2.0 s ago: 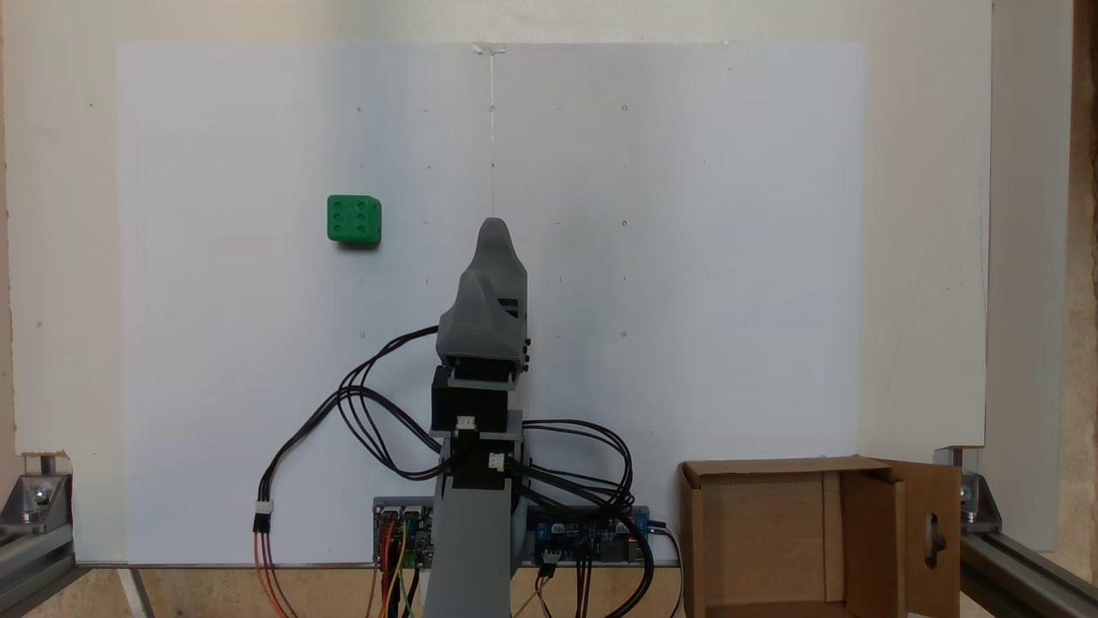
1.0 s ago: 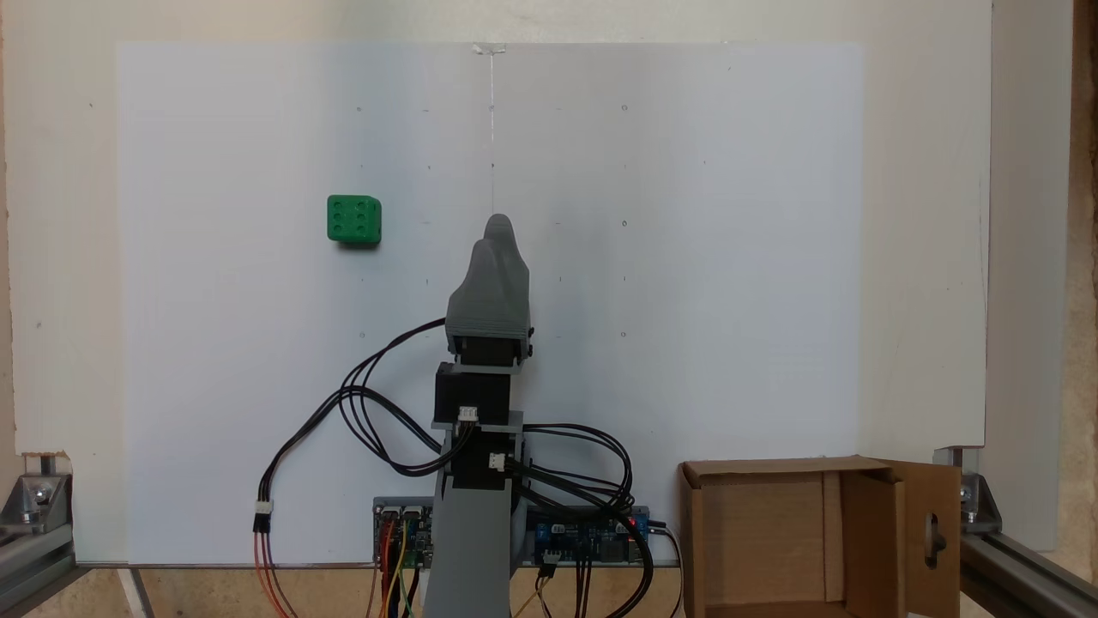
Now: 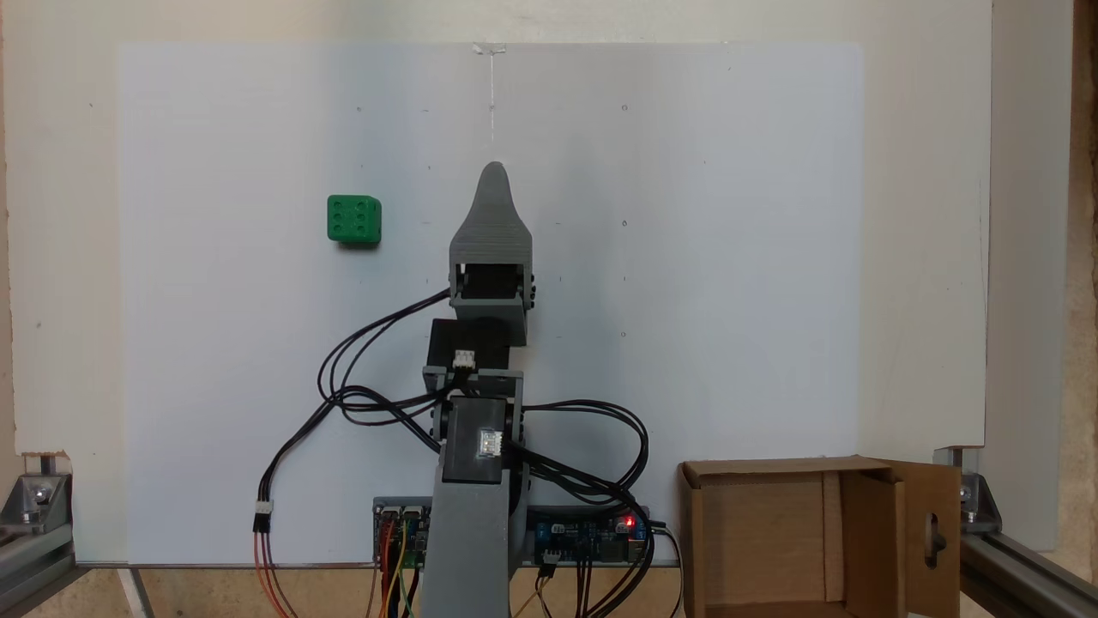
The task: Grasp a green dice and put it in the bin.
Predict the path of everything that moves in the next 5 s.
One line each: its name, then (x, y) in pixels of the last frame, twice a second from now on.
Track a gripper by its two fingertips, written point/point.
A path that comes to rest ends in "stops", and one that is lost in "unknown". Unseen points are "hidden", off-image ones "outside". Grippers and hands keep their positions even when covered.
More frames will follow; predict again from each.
gripper: (490, 157)/(494, 199) (451, 204)/(453, 265) (403, 153)/(395, 228) (350, 136)/(337, 213) (339, 132)/(329, 209) (357, 146)/(342, 227) (362, 135)/(341, 212) (365, 136)/(344, 210) (364, 175)/(347, 247) (341, 172)/(329, 244) (335, 166)/(325, 236)

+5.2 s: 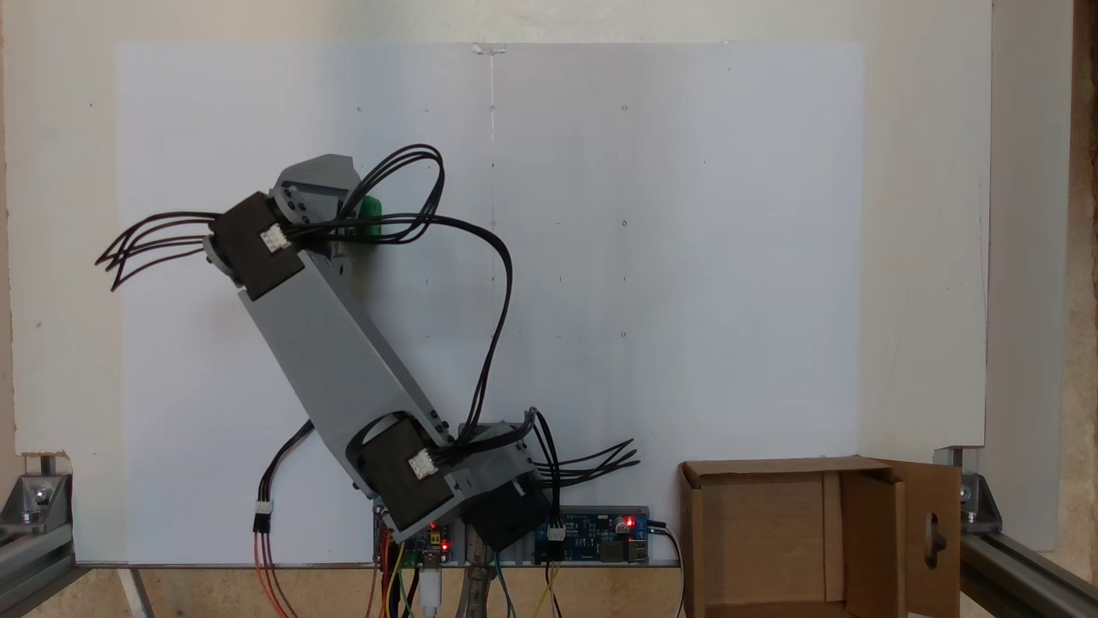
green dice: (353, 220) (353, 220) (353, 220) (354, 220) (356, 220) (358, 222) (356, 225) (355, 229) (353, 230) hidden (731, 319)
gripper: (332, 160)/(323, 230) (329, 160)/(320, 229) (342, 165)/(332, 232) (350, 166)/(340, 231) (365, 174)/(353, 234) (366, 180)/(355, 234) (362, 191)/(353, 237) (357, 202)/(351, 234) (355, 199)/(349, 231) (413, 164)/(397, 199) (675, 203)/(643, 232)

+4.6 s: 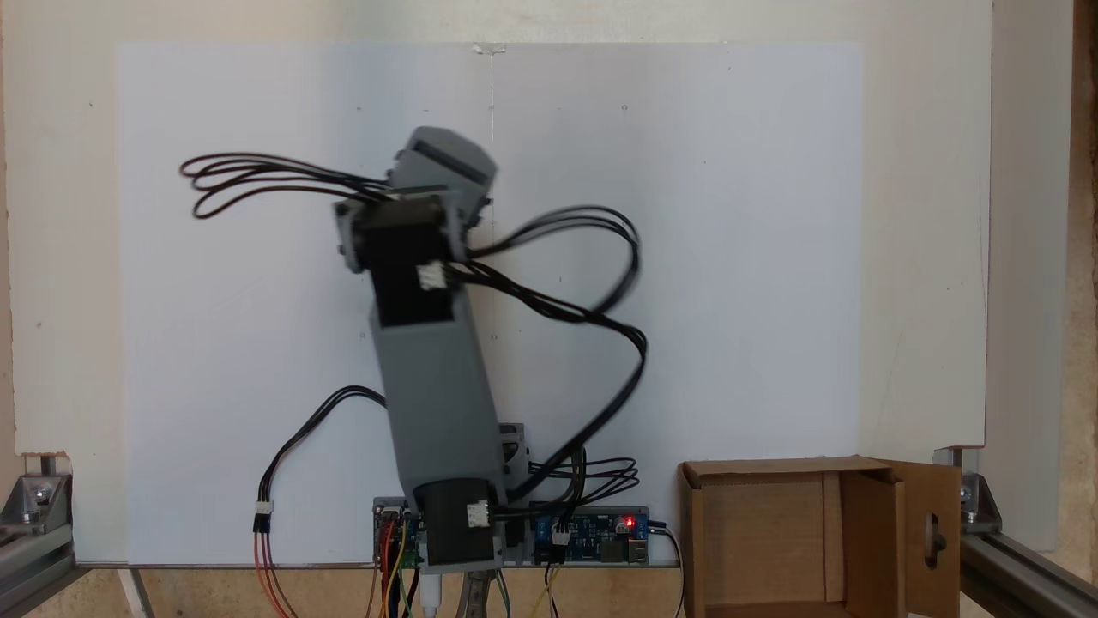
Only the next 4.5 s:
green dice: hidden (731, 319) (760, 413) (797, 531) (802, 554) stops
gripper: (447, 145)/(427, 180) (728, 243)/(691, 268) (846, 504)/(801, 508) (859, 563)/(820, 561) (904, 577)/(827, 570) (980, 408)/(880, 410) (552, 79)/(539, 152) (467, 134)/(473, 179) (493, 159)/(494, 186) (492, 219)/(495, 222)

